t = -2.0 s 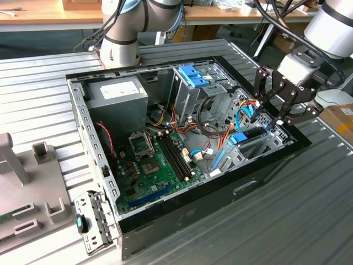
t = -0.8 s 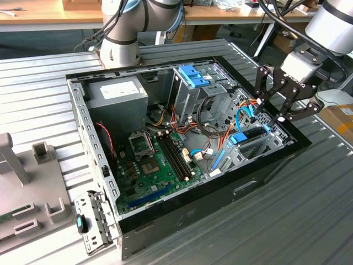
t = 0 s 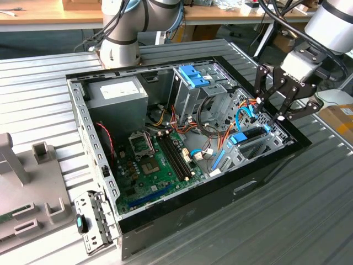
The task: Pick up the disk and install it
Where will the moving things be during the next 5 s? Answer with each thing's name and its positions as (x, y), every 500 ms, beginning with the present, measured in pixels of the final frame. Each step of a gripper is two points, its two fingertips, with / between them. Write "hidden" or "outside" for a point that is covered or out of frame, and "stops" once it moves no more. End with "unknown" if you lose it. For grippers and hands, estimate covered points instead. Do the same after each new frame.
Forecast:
gripper: (259, 112)/(272, 122) (259, 111)/(272, 121) (259, 110)/(273, 119) (260, 110)/(274, 119) (260, 110)/(274, 118) (260, 111)/(274, 118) (259, 110)/(274, 117) (260, 109)/(275, 116) (265, 107)/(280, 113) (267, 106)/(281, 112) (263, 101)/(276, 106)

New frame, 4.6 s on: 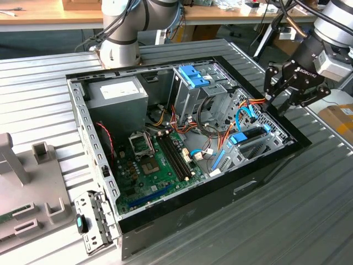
gripper: (267, 106)/(281, 111) (263, 101)/(276, 106) (263, 100)/(277, 105) stops

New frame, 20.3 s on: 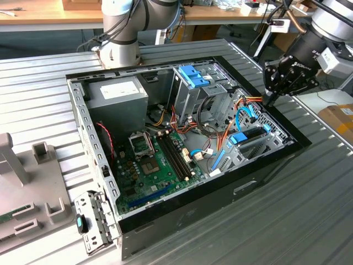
multicoloured SATA power cable: (239, 103) (236, 104) (233, 105) (230, 107) stops
gripper: (267, 101)/(269, 102) (263, 102)/(265, 103) (260, 103)/(262, 104) (256, 104)/(258, 105) (252, 105)/(254, 106) stops

